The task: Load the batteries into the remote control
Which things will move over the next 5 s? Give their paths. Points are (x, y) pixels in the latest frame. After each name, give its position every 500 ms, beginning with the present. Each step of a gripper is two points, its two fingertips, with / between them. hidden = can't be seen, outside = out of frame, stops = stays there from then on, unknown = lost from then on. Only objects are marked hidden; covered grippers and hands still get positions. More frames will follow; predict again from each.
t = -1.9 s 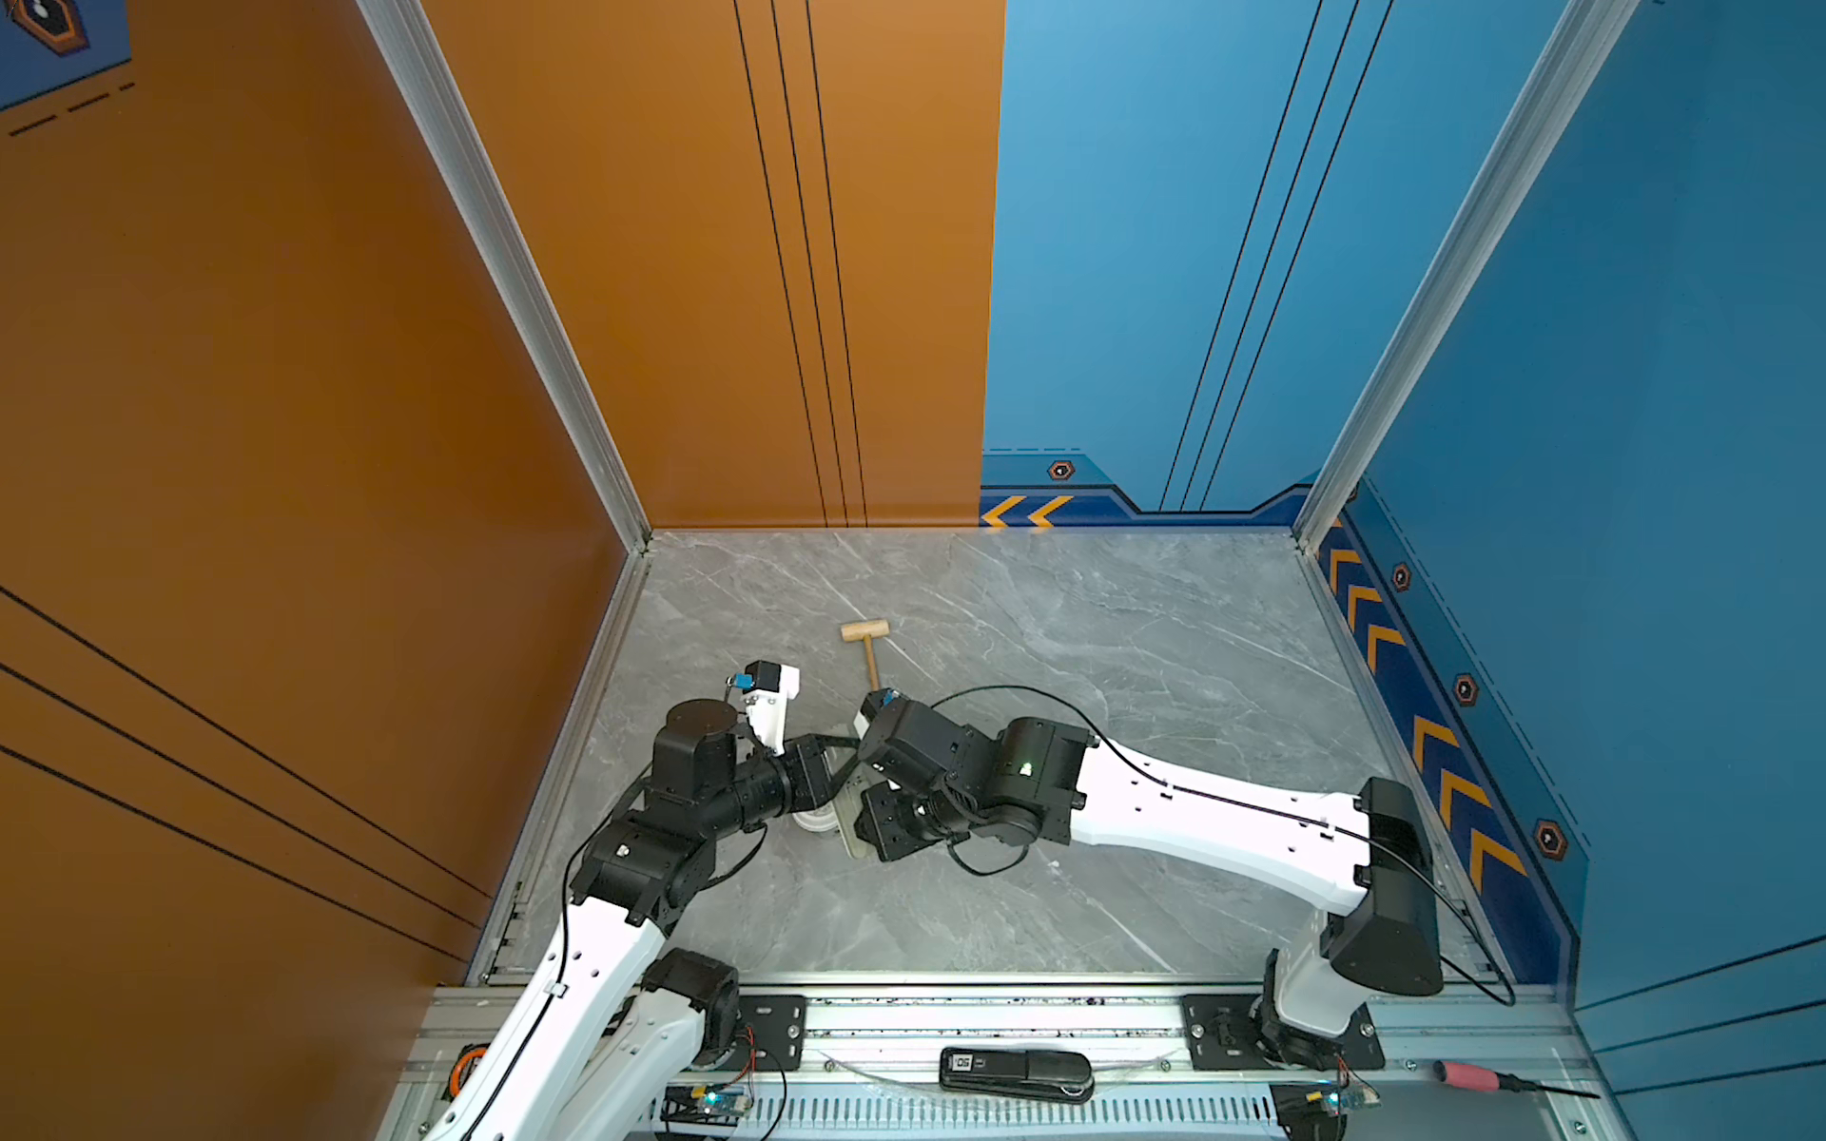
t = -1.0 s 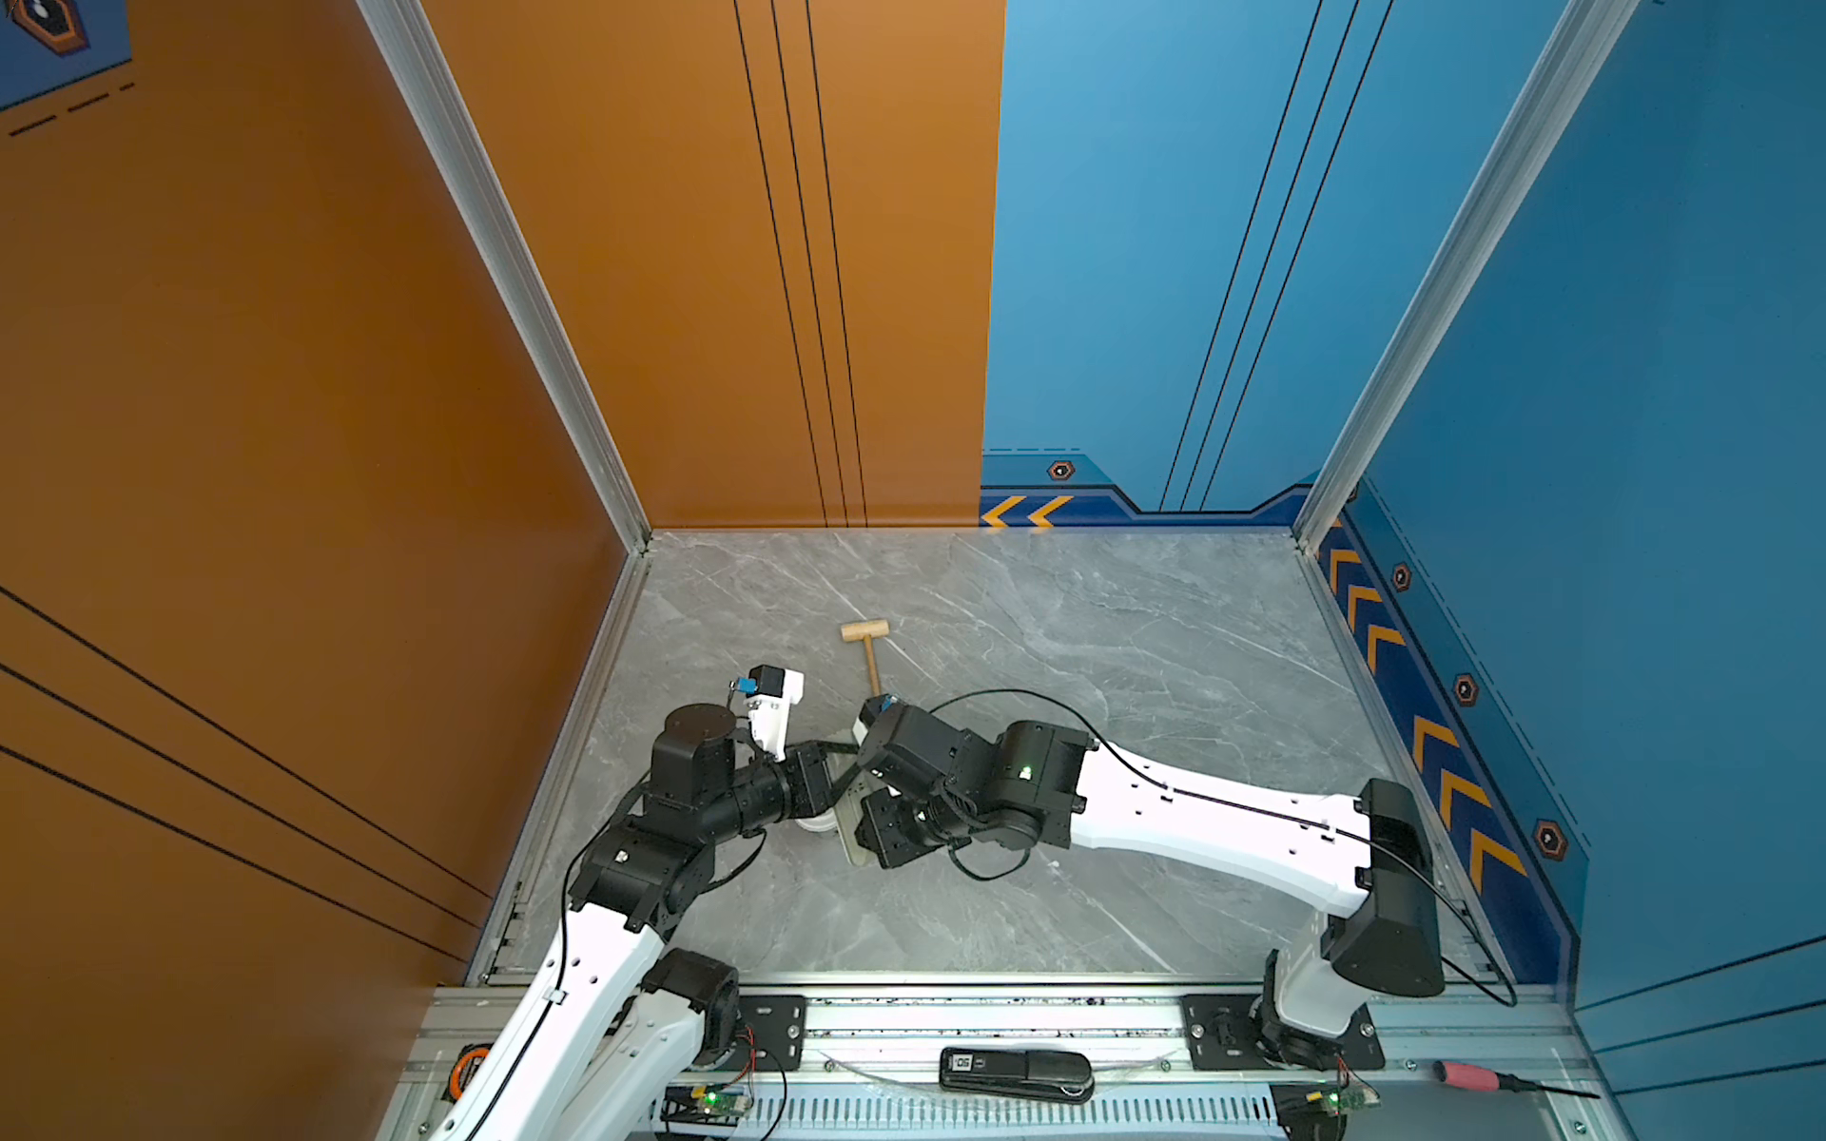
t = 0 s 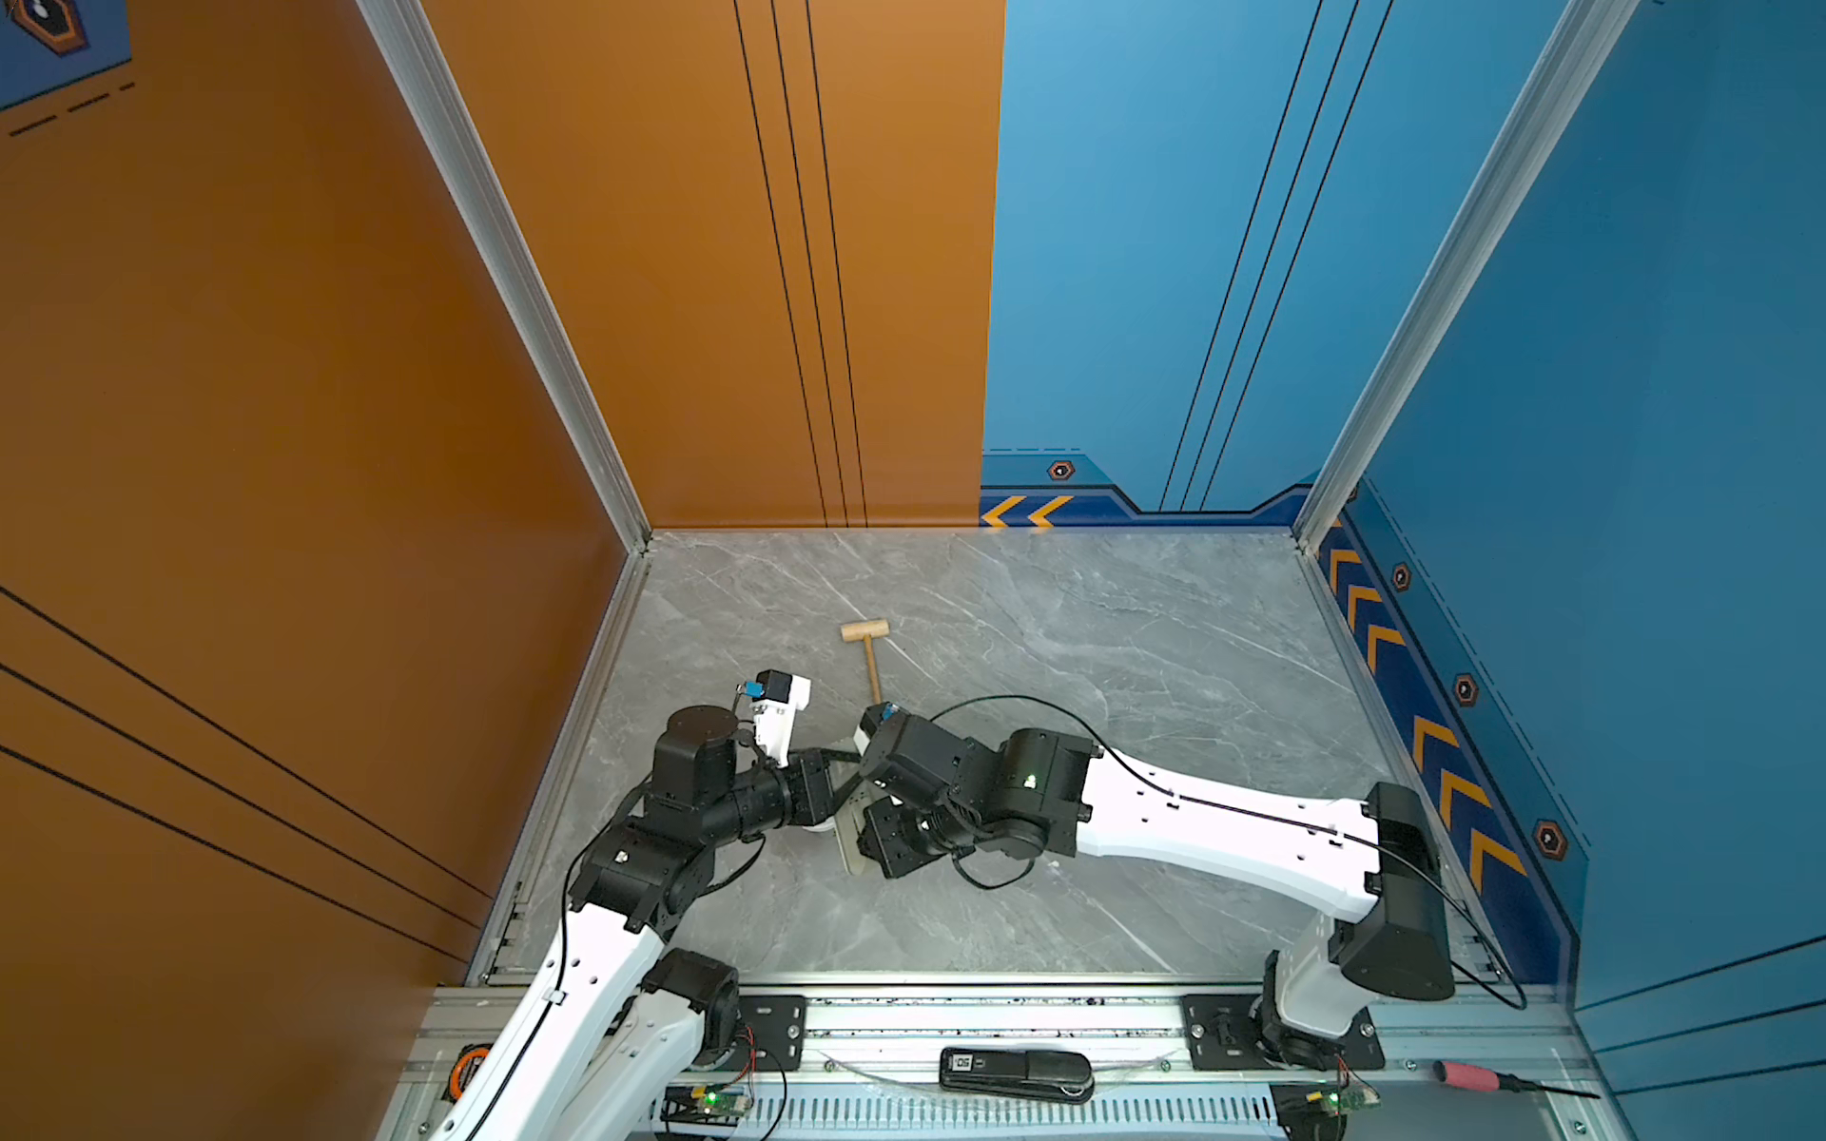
robot's left gripper: (861, 764)/(871, 764) (860, 768)/(871, 766) (860, 768)/(871, 767) (861, 768)/(871, 767) (861, 769)/(872, 768) (868, 767)/(878, 766) (872, 765)/(882, 764) (875, 765)/(885, 764) (881, 771)/(890, 770) (892, 768)/(901, 767) (900, 763)/(907, 761)
robot's right gripper: (868, 842)/(882, 836) (870, 840)/(883, 834) (870, 839)/(884, 833) (868, 840)/(882, 834) (868, 839)/(881, 833) (872, 836)/(885, 831) (876, 834)/(890, 828) (874, 834)/(893, 824) (872, 828)/(899, 816) (890, 802)/(924, 784) (936, 827)/(953, 803)

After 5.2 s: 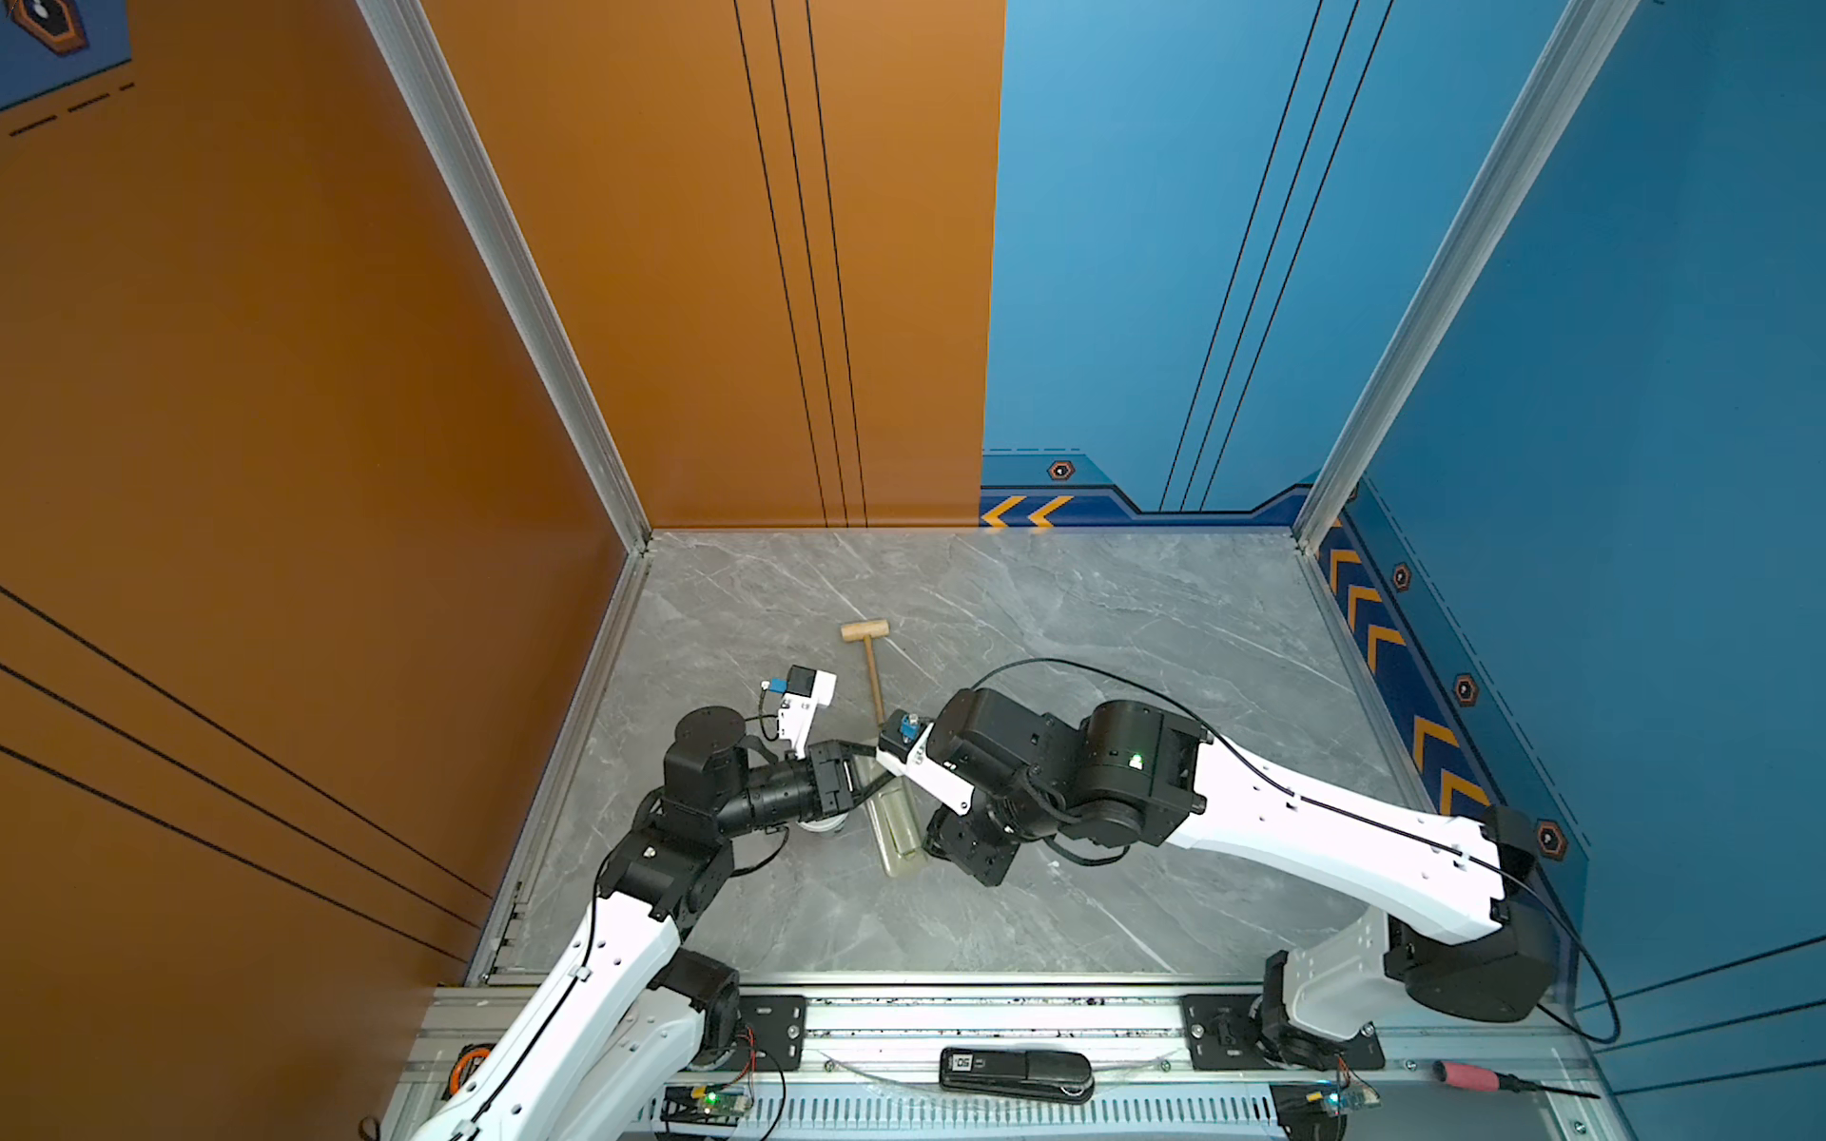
white remote control: (890, 813) (890, 813) (890, 813) (887, 813) (887, 813) (887, 817) (881, 791) (906, 763) (931, 734) stops
robot's left gripper: (901, 763)/(907, 760) (901, 763)/(906, 760) (900, 761)/(906, 758) (900, 762)/(906, 759) (900, 763)/(905, 760) (895, 769)/(903, 765) (886, 744)/(896, 740) (931, 685)/(947, 682) (965, 674)/(981, 673) (935, 698)/(950, 699) (939, 709)/(954, 712)
robot's right gripper: (930, 844)/(947, 817) (927, 838)/(941, 813) (922, 837)/(936, 813) (916, 836)/(929, 813) (911, 822)/(923, 803) (924, 789)/(947, 764) (956, 723)/(996, 699) (1069, 649)/(1117, 646) (1119, 660)/(1175, 667) (1130, 658)/(1186, 665) (1139, 657)/(1195, 663)

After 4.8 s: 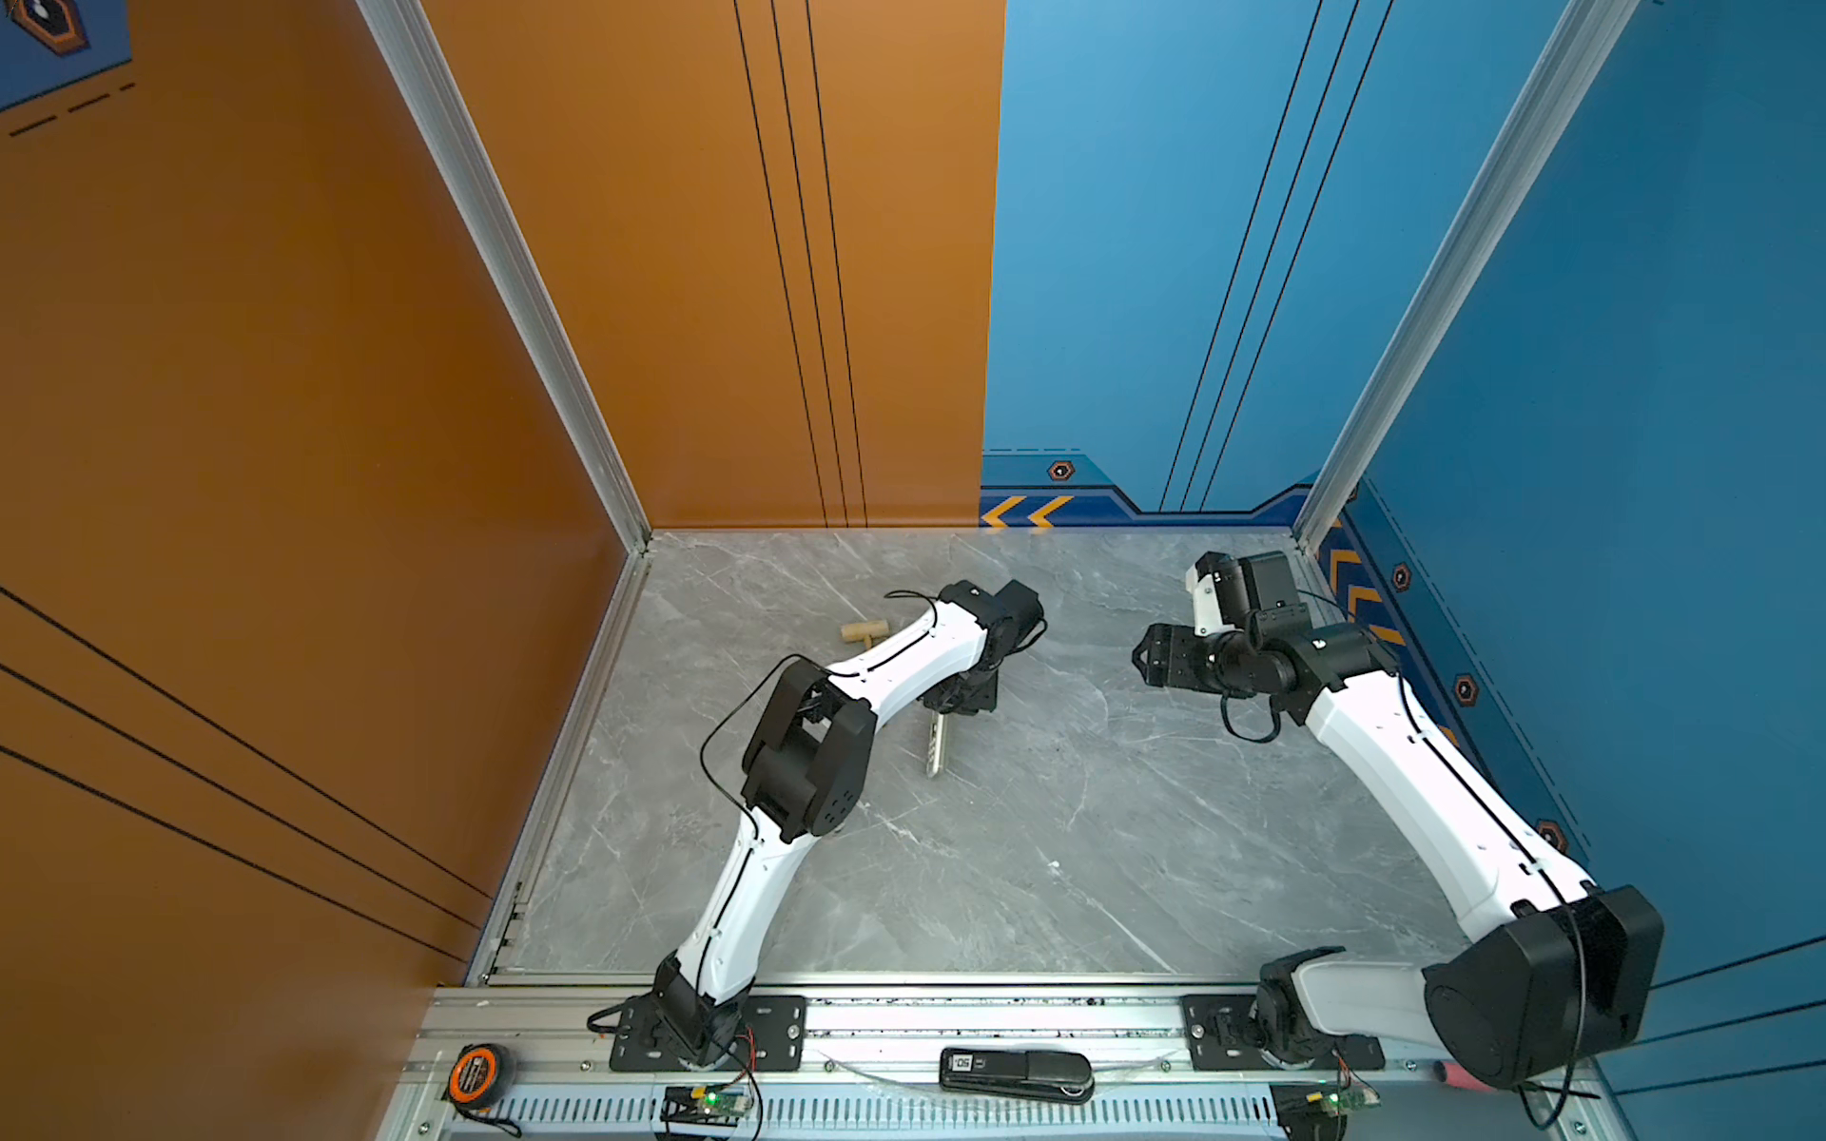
robot's left gripper: (935, 703)/(950, 705) (942, 717)/(956, 720) (941, 722)/(955, 726) (943, 724)/(961, 729) (948, 723)/(970, 728) (957, 707)/(985, 713) (933, 688)/(970, 692) (816, 701)/(886, 692) (690, 727)/(765, 706) (676, 727)/(748, 715) (708, 696)/(776, 690)
robot's right gripper: (1139, 656)/(1195, 663) (1138, 658)/(1195, 663) (1138, 658)/(1195, 663) (1144, 661)/(1201, 666) (1149, 663)/(1207, 668) (1152, 661)/(1210, 667) (1158, 669)/(1227, 676) (1185, 674)/(1266, 685) (1261, 714)/(1342, 746) (1223, 701)/(1295, 720) (1195, 682)/(1264, 694)

